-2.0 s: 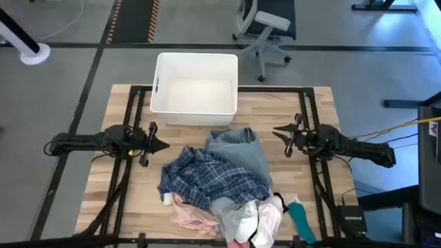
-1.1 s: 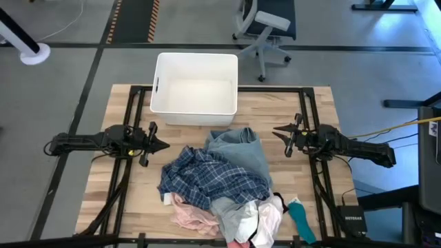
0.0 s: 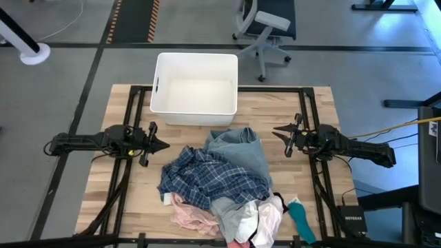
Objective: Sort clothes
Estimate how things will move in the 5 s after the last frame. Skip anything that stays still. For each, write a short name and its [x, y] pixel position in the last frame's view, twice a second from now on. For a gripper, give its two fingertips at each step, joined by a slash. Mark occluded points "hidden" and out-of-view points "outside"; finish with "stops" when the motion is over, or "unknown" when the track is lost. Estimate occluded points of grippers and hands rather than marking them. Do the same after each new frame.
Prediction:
robot's right gripper: [272, 133]/[273, 129] [272, 135]/[273, 130] [273, 135]/[273, 131] [277, 132]/[278, 127] [270, 132]/[269, 126] [262, 158]/[261, 152] [258, 194]/[256, 189] [255, 213]/[253, 208] [233, 175]/[231, 171] [256, 196]/[250, 187] [263, 204]/[261, 194]

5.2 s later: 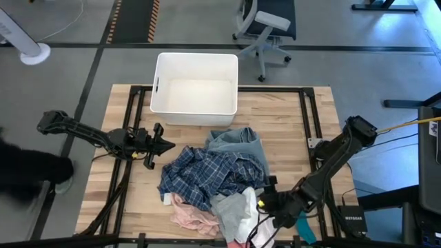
white cloth: [247, 216] [246, 216] [245, 216] [244, 216] [239, 200] [237, 168] [227, 109] [216, 82] [207, 84] [199, 87] [200, 95]
robot's right gripper: [258, 207]/[257, 197] [250, 206]/[248, 196] [248, 200]/[247, 197] [246, 199]/[246, 199] [245, 176]/[244, 175] [237, 135]/[237, 135] [231, 70]/[231, 69] [220, 32]/[220, 32] [198, 43]/[198, 43] [203, 66]/[203, 66] [207, 87]/[207, 81]

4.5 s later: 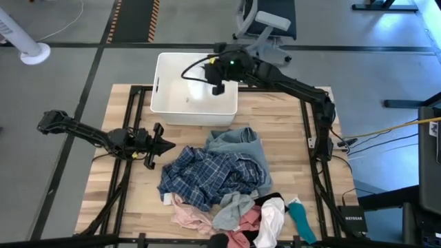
white cloth: [199, 87] [200, 95] [200, 99] stops
gray cloth: [232, 210] [232, 210] [232, 210] [232, 210] [232, 210] [232, 210] [230, 211] [216, 194] [208, 132] [206, 84] [205, 87]
robot's right gripper: [203, 66]/[203, 66] [207, 87]/[207, 81] [215, 102]/[212, 89] [235, 173]/[226, 162] [243, 209]/[234, 201] [240, 207]/[231, 201] [232, 199]/[231, 198] [221, 184]/[221, 184] [214, 117]/[214, 117] [215, 71]/[215, 69] [210, 74]/[210, 68]

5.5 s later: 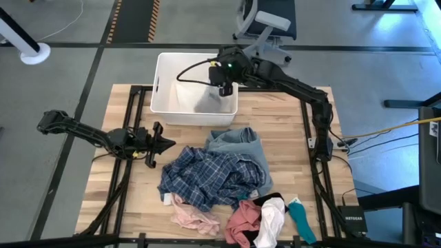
pinkish white cloth: [270, 223] [270, 223] [270, 223] [270, 223] [270, 223] [269, 223] [263, 220] [238, 187] [207, 94] [213, 80] [209, 90]
robot's right gripper: [213, 74]/[213, 61] [223, 110]/[219, 96] [242, 176]/[233, 165] [261, 215]/[253, 204] [273, 222]/[266, 210] [271, 213]/[267, 208] [266, 208]/[265, 207] [239, 179]/[238, 178] [211, 87]/[211, 87] [211, 67]/[211, 67] [211, 76]/[211, 74]

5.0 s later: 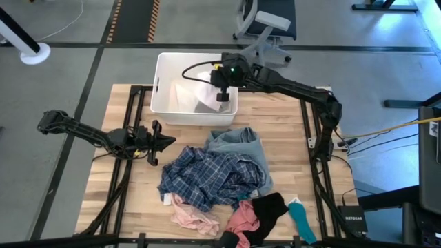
robot's right gripper: [211, 76]/[211, 74] [207, 84]/[207, 71] [200, 143]/[195, 131] [203, 200]/[194, 192] [203, 216]/[195, 209] [202, 223]/[196, 212] [201, 220]/[196, 210] [198, 211]/[193, 201] [196, 227]/[189, 217] [196, 221]/[190, 211] [196, 214]/[193, 209]

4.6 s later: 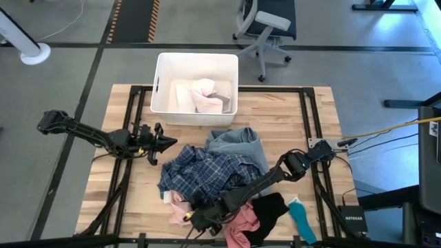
light pink garment: [189, 214] [188, 214] [188, 210] [193, 193] [210, 147] [210, 104] [206, 93] [206, 96] [208, 101] stops
robot's right gripper: [198, 221]/[192, 211] [195, 212]/[194, 211] [191, 210]/[191, 210] [198, 188]/[197, 187] [212, 140]/[212, 140] [215, 82]/[216, 81] [209, 71]/[209, 69] [207, 76]/[209, 66] [211, 74]/[215, 60] [224, 89]/[226, 75] [232, 114]/[230, 99]

